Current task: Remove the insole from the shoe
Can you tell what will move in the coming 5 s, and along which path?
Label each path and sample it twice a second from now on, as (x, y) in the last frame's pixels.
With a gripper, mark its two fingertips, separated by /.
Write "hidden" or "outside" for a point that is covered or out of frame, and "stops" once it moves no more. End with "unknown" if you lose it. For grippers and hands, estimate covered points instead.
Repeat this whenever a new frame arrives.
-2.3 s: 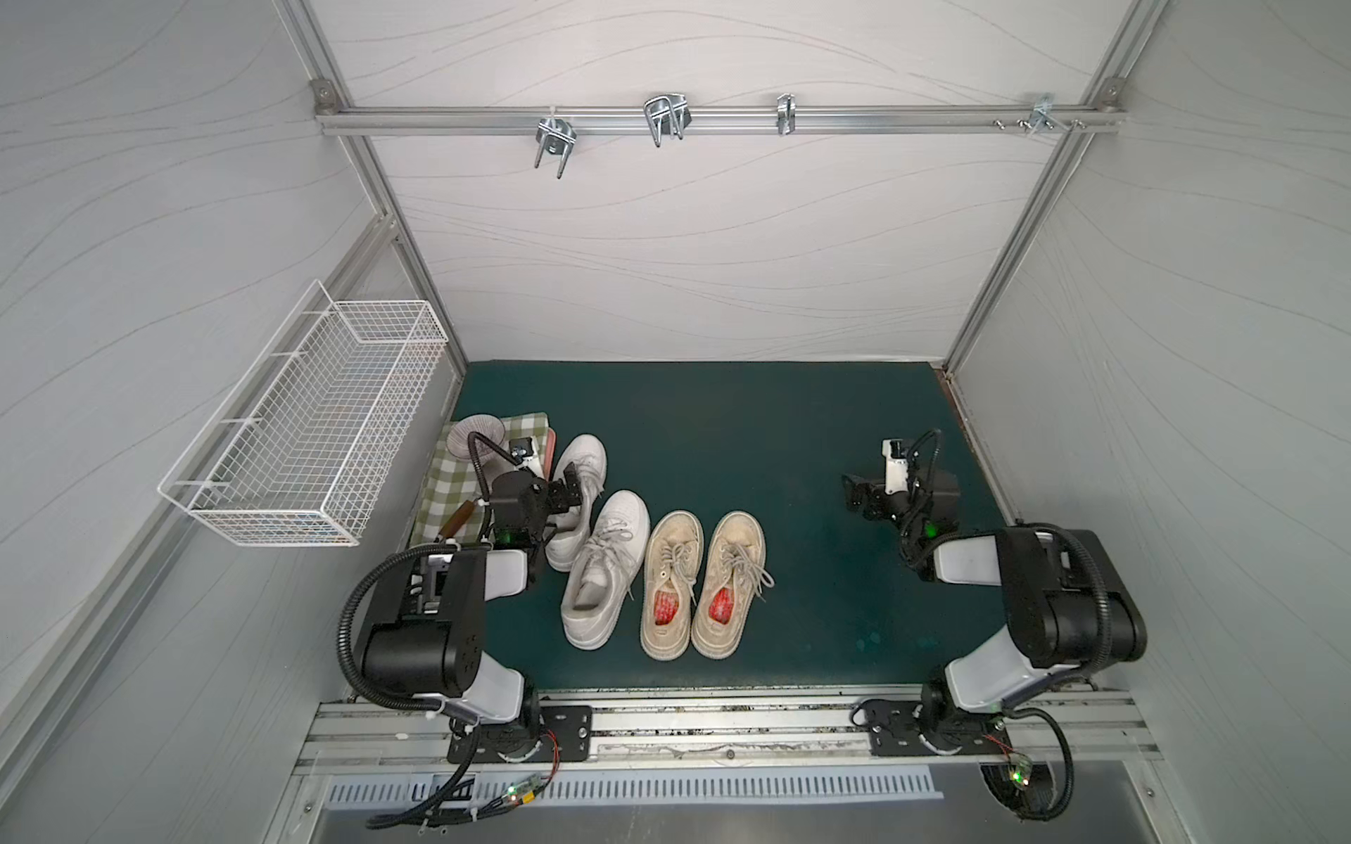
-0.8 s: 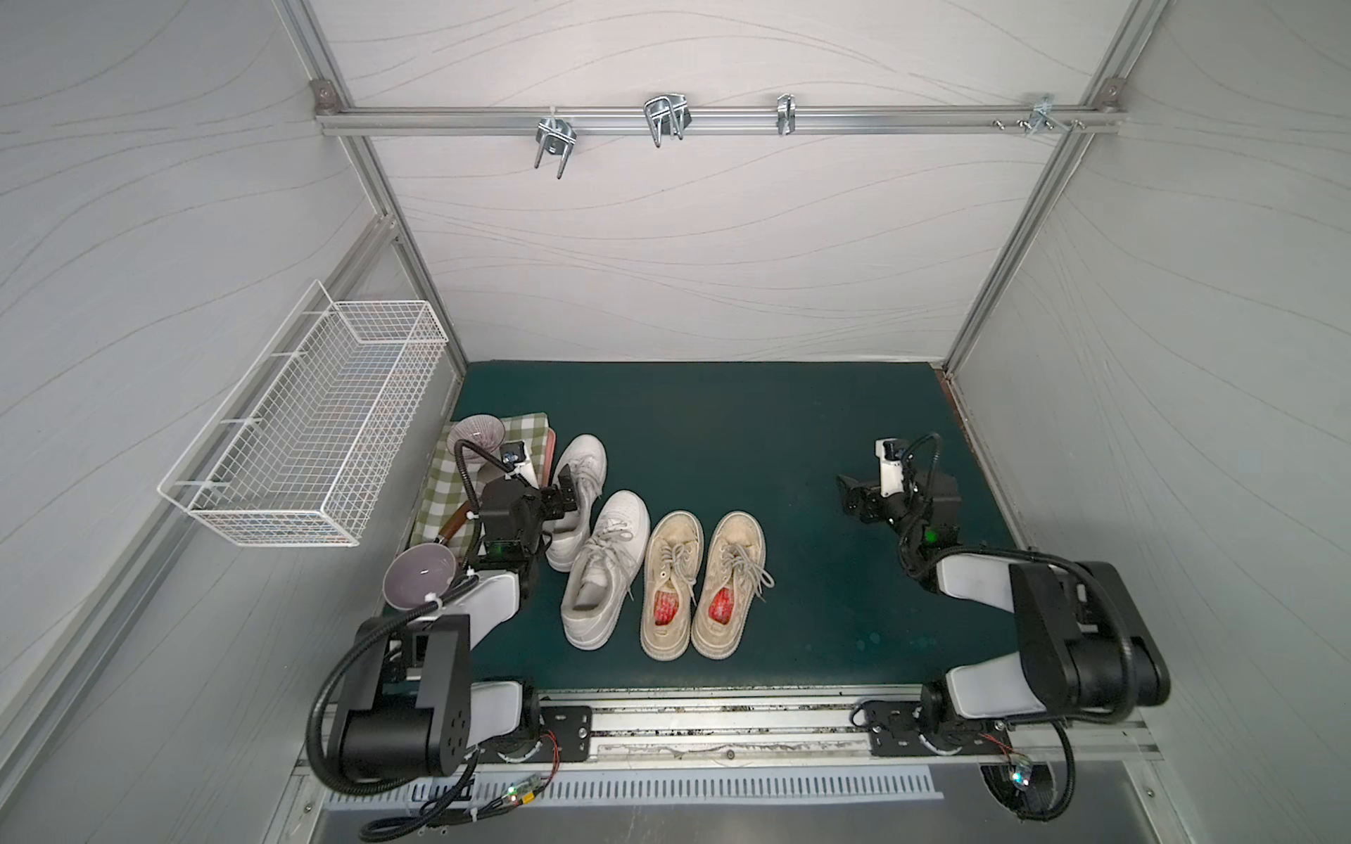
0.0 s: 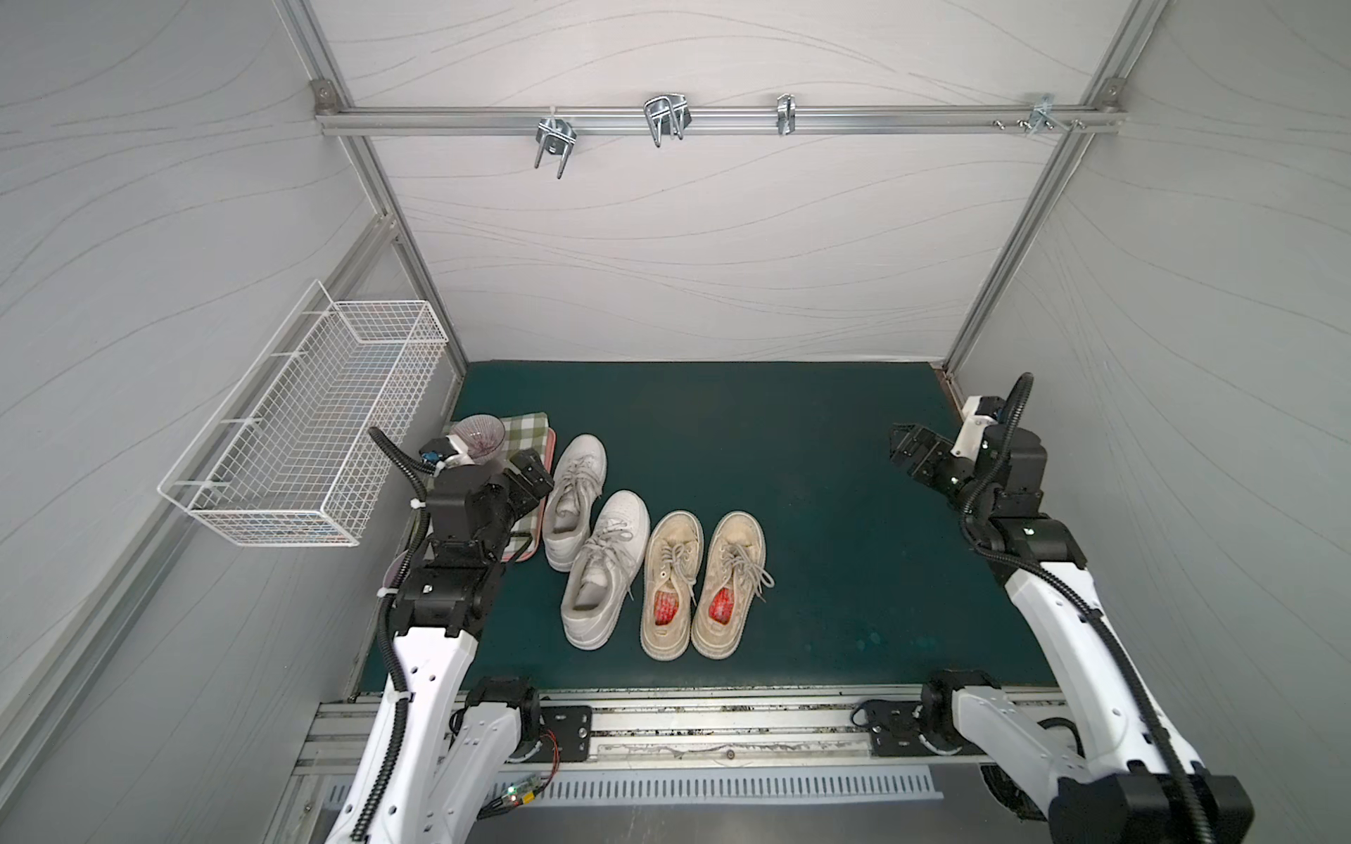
beige sneaker with red insole: (728, 584) (728, 584) (728, 584) (728, 584) (728, 584) (742, 572) (760, 557) (778, 541) stops
left gripper: (553, 483)/(532, 454) (591, 536)/(578, 504) (615, 566)/(610, 533) (620, 570)/(616, 536) (617, 571)/(615, 538) (639, 570)/(637, 536) (667, 567)/(666, 533) (695, 564)/(695, 530) (722, 562)/(724, 532) (749, 560)/(752, 535) (770, 559)/(775, 538)
right gripper: (889, 454)/(899, 426) (815, 549)/(815, 519) (758, 619)/(749, 589) (728, 622)/(717, 593) (727, 613)/(715, 585) (745, 598)/(734, 571) (765, 582)/(757, 554) (785, 565)/(781, 537) (796, 553)/(794, 531) (804, 542)/(804, 528) (809, 533)/(811, 524)

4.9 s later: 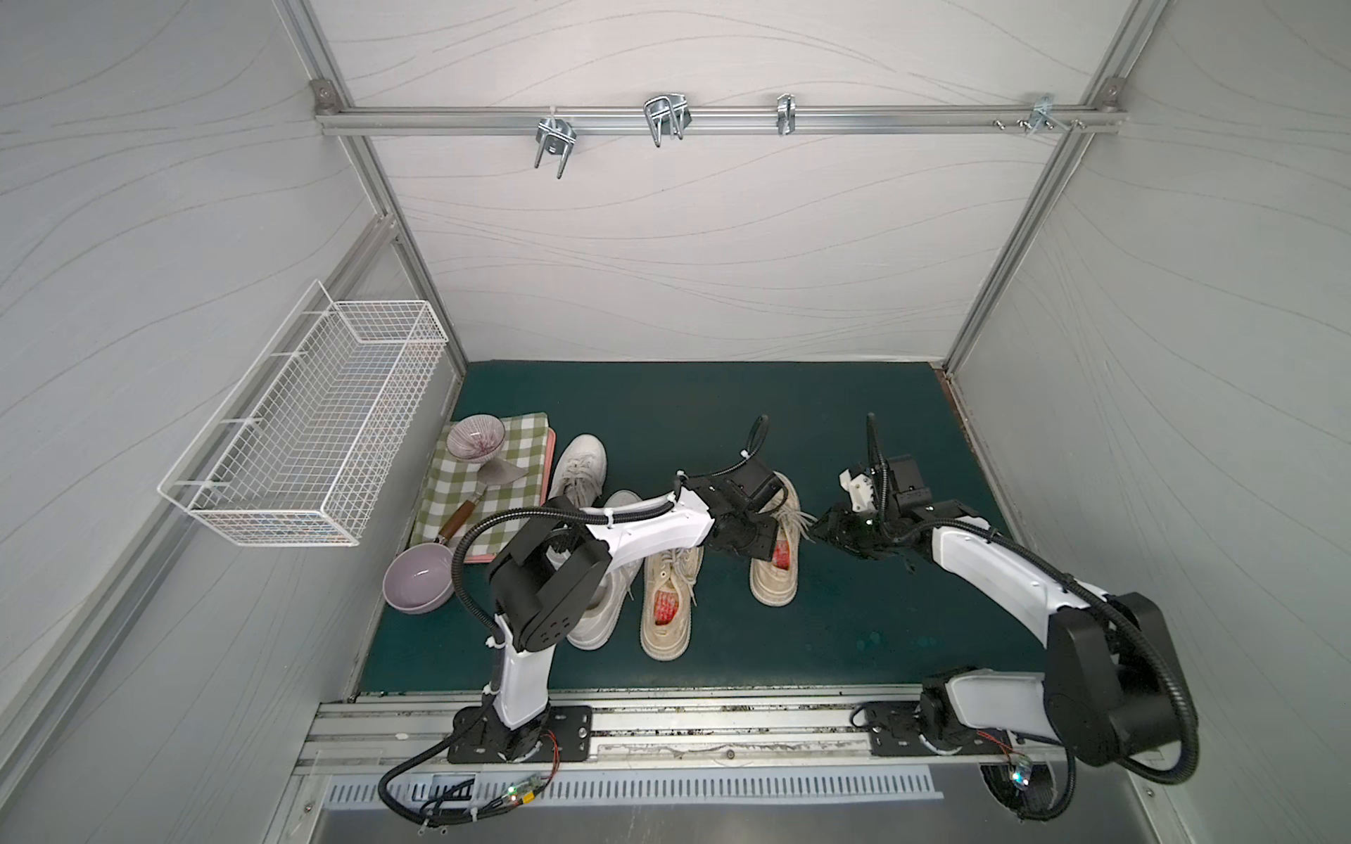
beige sneaker with red insole: (777, 540) (778, 538) (778, 539) (776, 541) (772, 542) (764, 537) (747, 525) stops
left gripper: (770, 559)/(775, 538) (769, 559)/(774, 538) (765, 560)/(772, 538) (761, 562)/(769, 538) (758, 563)/(766, 540) (749, 557)/(757, 535) (733, 542)/(741, 521) stops
right gripper: (811, 534)/(813, 525) (804, 531)/(807, 521) (801, 528)/(805, 519) (802, 527)/(806, 519) (802, 533)/(805, 523) (810, 532)/(812, 522) (830, 523)/(832, 513) (836, 519)/(838, 509) (847, 513)/(849, 503) (835, 494)/(842, 476) (815, 492)/(825, 468)

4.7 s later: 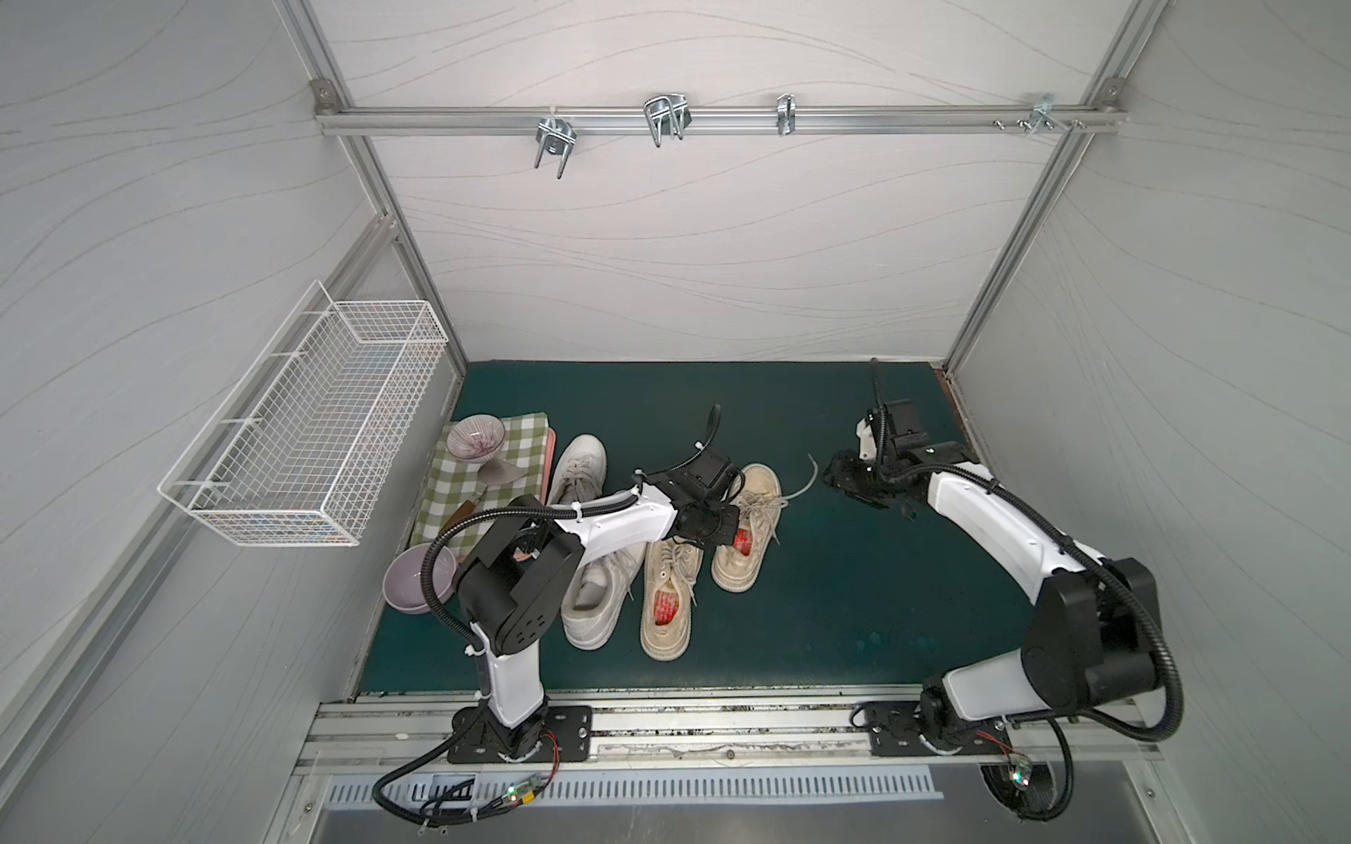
beige sneaker with red insole: (747, 527) (745, 530) (745, 531) (745, 531) (742, 531) (737, 530) (735, 530) (740, 532) (758, 545) stops
left gripper: (730, 544)/(739, 523) (729, 547)/(737, 526) (731, 549)/(739, 528) (732, 550)/(740, 529) (729, 550)/(737, 529) (723, 549)/(731, 528) (721, 549)/(729, 527) (726, 551)/(734, 529) (746, 564)/(754, 542) (751, 567)/(759, 546) (756, 570)/(764, 549)
right gripper: (823, 481)/(834, 458) (807, 498)/(816, 475) (789, 510)/(795, 489) (772, 523)/(775, 504) (783, 522)/(785, 505) (807, 514)/(809, 501) (837, 511)/(839, 499) (841, 517)/(844, 495) (797, 530)/(802, 497) (791, 540)/(794, 508) (785, 549)/(787, 519)

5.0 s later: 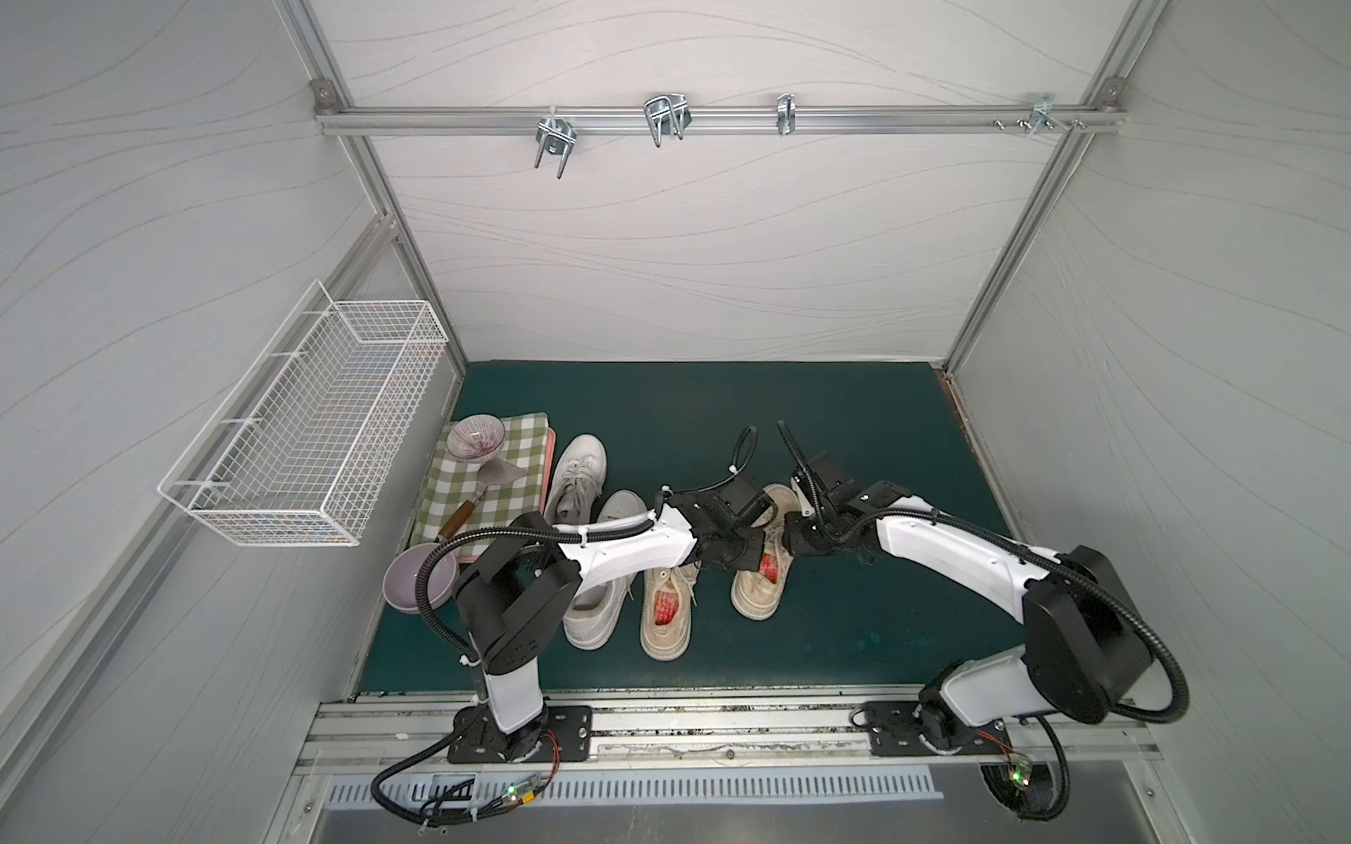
beige sneaker with red insole: (766, 551) (768, 553) (768, 553) (768, 551) (768, 554) (768, 558) (767, 562) (766, 566) (765, 570) stops
left gripper: (756, 570)/(764, 549) (756, 574)/(764, 553) (756, 575)/(763, 554) (756, 575)/(762, 554) (755, 577)/(762, 556) (752, 581)/(760, 560) (750, 585)/(757, 564) (747, 589)/(756, 568) stops
right gripper: (785, 549)/(787, 519) (784, 547)/(785, 518) (781, 543)/(781, 514) (779, 539)/(780, 511) (779, 538)/(784, 509) (781, 527)/(787, 500) (782, 517)/(789, 491) (781, 510)/(789, 485) (771, 516)/(779, 493) (762, 523)/(768, 501) (762, 496)/(772, 475)

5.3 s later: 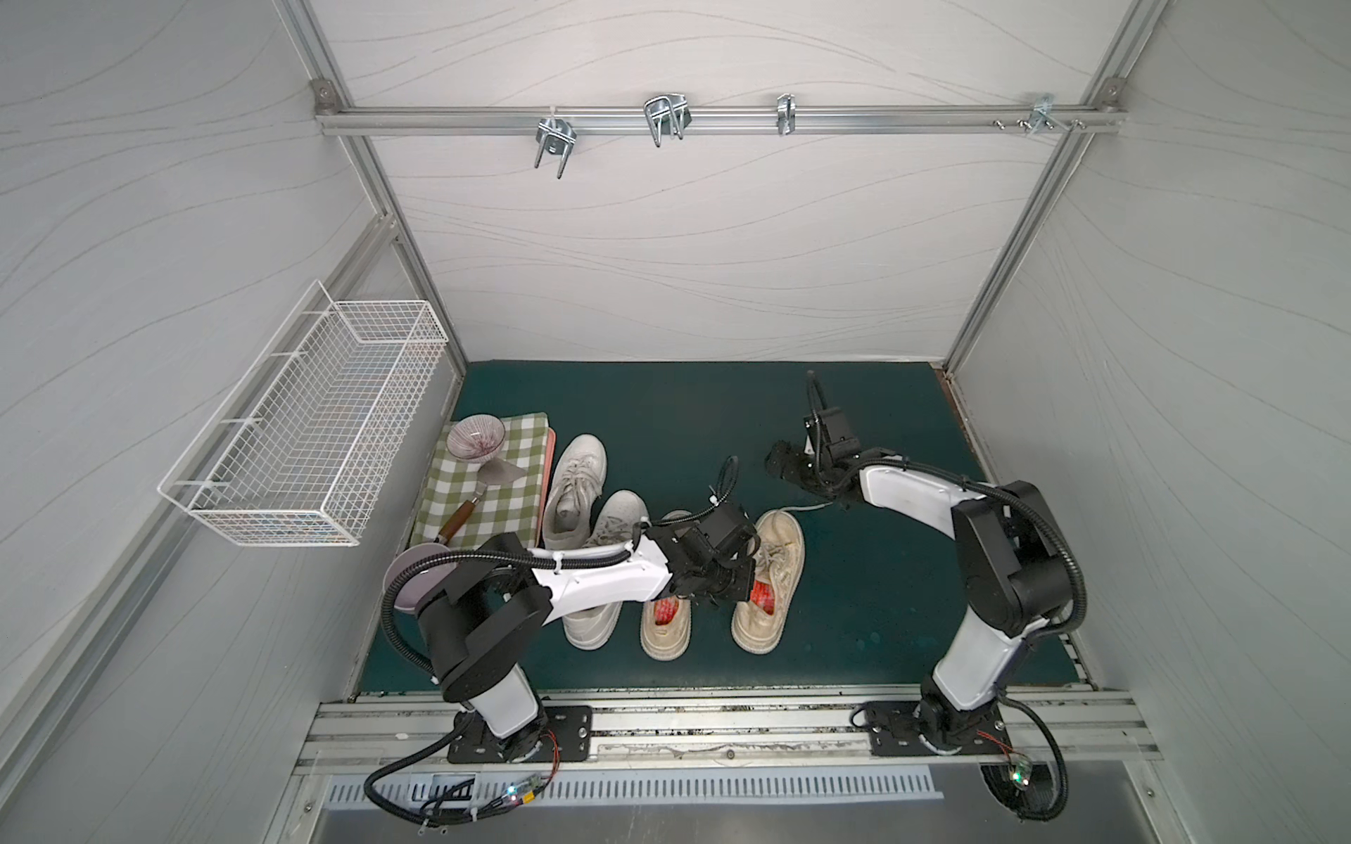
beige sneaker with red insole: (768, 582) (761, 567) (757, 532) stops
left gripper: (747, 601)/(756, 580) (746, 589)/(754, 568) (750, 557)/(756, 536) (754, 560)/(760, 539) (756, 554)/(761, 533) (749, 550)/(753, 528) (740, 549)/(742, 526) (737, 550)/(737, 529) stops
right gripper: (766, 466)/(779, 445) (791, 481)/(803, 459) (795, 527)/(805, 501) (779, 536)/(785, 509) (770, 536)/(773, 511) (775, 537)/(776, 513) (787, 536)/(787, 514) (795, 539)/(797, 522) (772, 557)/(774, 535) (760, 565)/(759, 541) (760, 555)/(758, 530)

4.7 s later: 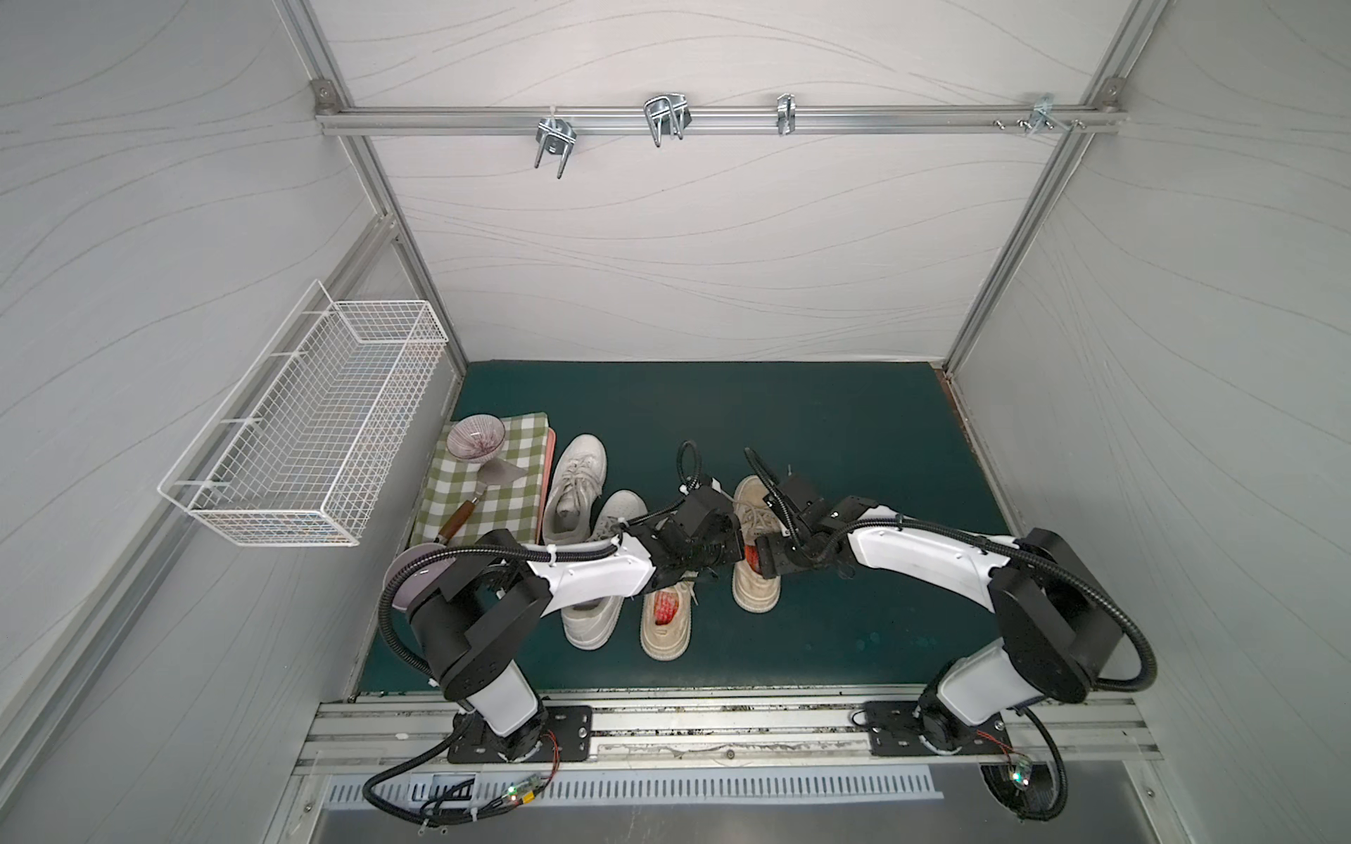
right gripper: (758, 565)/(756, 542) (762, 549)/(760, 521) (766, 540)/(764, 513) (765, 546)/(764, 520) (763, 552)/(764, 526) (761, 557)/(763, 532) (757, 556)/(758, 531) (760, 553)/(757, 527) (749, 553)/(745, 527) stops

